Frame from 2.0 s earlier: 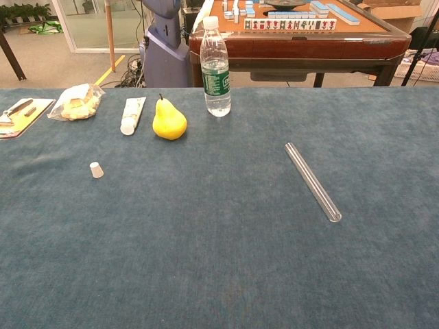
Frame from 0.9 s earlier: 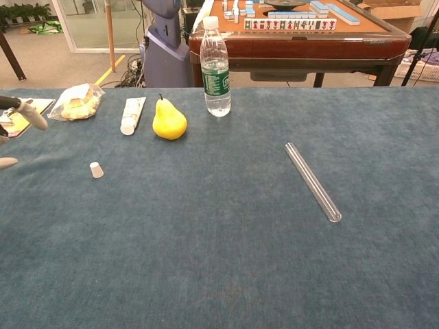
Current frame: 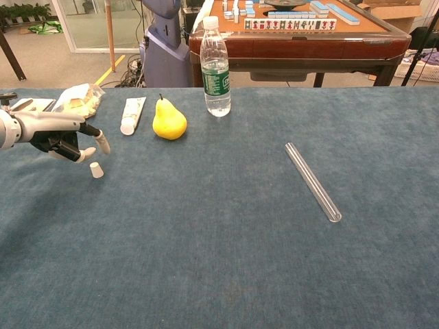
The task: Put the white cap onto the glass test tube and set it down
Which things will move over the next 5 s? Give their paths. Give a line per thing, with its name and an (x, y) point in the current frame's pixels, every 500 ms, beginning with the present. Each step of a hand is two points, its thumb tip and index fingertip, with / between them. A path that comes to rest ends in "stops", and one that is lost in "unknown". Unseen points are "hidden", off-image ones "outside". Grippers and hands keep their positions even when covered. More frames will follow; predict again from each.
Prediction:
white cap: (97, 170) (97, 170) (99, 178) (100, 180) (104, 182) (113, 184) stops
left robot hand: (95, 149)/(108, 152) (83, 164)/(95, 167) (83, 164)/(97, 169) (83, 169)/(96, 173) (86, 173)/(98, 178) (96, 174)/(108, 180) (98, 168)/(113, 171) (96, 175)/(113, 166) (102, 185)/(116, 173) (107, 188)/(117, 177) (109, 188)/(116, 179)

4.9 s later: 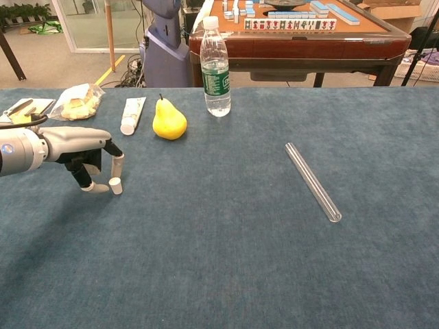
white cap: (116, 186) (116, 186) (116, 184) (114, 172) (102, 165) (97, 167) (94, 170) (96, 173) (95, 175) (92, 175) (89, 176)
glass test tube: (313, 182) (313, 182) (313, 182) (313, 182) (313, 182) (313, 182) (313, 182) (313, 182) (305, 184) (290, 189) (280, 194)
left robot hand: (108, 188)/(116, 179) (112, 188)/(118, 180) (113, 186)/(118, 179) (111, 175)/(115, 166) (100, 168)/(104, 158) (93, 171)/(98, 160) (91, 174)/(96, 163) (92, 177)/(97, 166) (91, 179)/(96, 168) (88, 180)/(93, 168) (86, 180)/(92, 169)
right robot hand: outside outside outside outside (438, 123)/(409, 108) (376, 142)/(357, 127) (341, 143)/(330, 146) (325, 155)/(317, 161) (304, 165)/(298, 169) (280, 181)/(276, 174) (271, 195)/(265, 178)

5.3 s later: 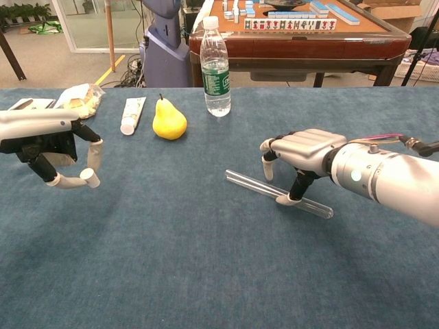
white cap: (90, 178) (90, 179) (88, 180) (85, 180) (84, 181) (85, 183) (83, 182) (82, 175) (86, 121) (85, 72) (89, 49)
glass test tube: (279, 194) (284, 185) (283, 185) (281, 186) (279, 184) (276, 181) (277, 182) (274, 178) (254, 151) (218, 129) (185, 119)
left robot hand: (86, 182)/(93, 171) (86, 183)/(92, 172) (84, 184)/(91, 173) (81, 184)/(88, 173) (80, 185)/(87, 174) (81, 187)/(89, 176) (79, 186)/(86, 175) (78, 180)/(85, 169) (82, 124)/(88, 112) (80, 75)/(83, 63) (84, 53)/(86, 40)
right robot hand: (277, 199)/(270, 180) (290, 188)/(278, 175) (279, 190)/(265, 173) (267, 191)/(254, 173) (267, 191)/(256, 176) (272, 193)/(262, 180) (270, 191)/(263, 181) (266, 186)/(261, 178) (248, 155)/(244, 145) (214, 131)/(212, 123) (180, 120)/(180, 113)

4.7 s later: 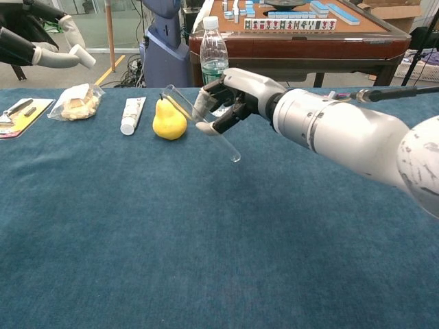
white cap: (83, 57) (93, 44) (107, 55) (118, 71) (120, 75) (121, 77) (123, 79) (126, 77) (128, 77) (131, 80) (131, 81)
glass test tube: (202, 123) (174, 115) (163, 115) (165, 122) (164, 125) (161, 126) stops
left robot hand: (78, 60)/(80, 48) (88, 48)/(91, 35) (103, 59)/(106, 45) (114, 74)/(117, 61) (116, 79)/(119, 66) (118, 81)/(120, 68) (121, 83)/(123, 70) (124, 81)/(126, 68) (126, 81)/(129, 68) (130, 83)/(132, 71) (127, 85)/(133, 73)
right robot hand: (197, 125)/(197, 119) (169, 117)/(168, 109) (158, 114)/(158, 108) (160, 122)/(158, 115) (157, 123)/(156, 116) (156, 125)/(155, 119) (157, 125)/(155, 119) (155, 126)/(153, 119) (153, 126)/(152, 118) stops

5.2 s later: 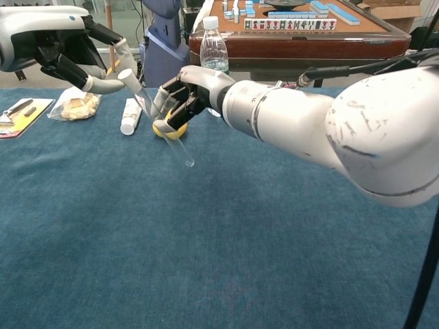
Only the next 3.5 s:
white cap: (130, 81) (168, 100) (188, 134) (176, 168) (169, 193) stops
glass test tube: (160, 125) (205, 132) (232, 152) (223, 168) (219, 180) stops
left robot hand: (124, 85)/(134, 74) (110, 84)/(133, 56) (98, 85)/(120, 56) (90, 84)/(113, 55) (63, 91)/(83, 63) (31, 102)/(48, 77) outside outside
right robot hand: (155, 123)/(152, 116) (199, 131)/(196, 125) (224, 153)/(221, 147) (211, 163)/(204, 151) (231, 134)/(217, 113) (327, 95)/(306, 69) (406, 97)/(379, 66) outside

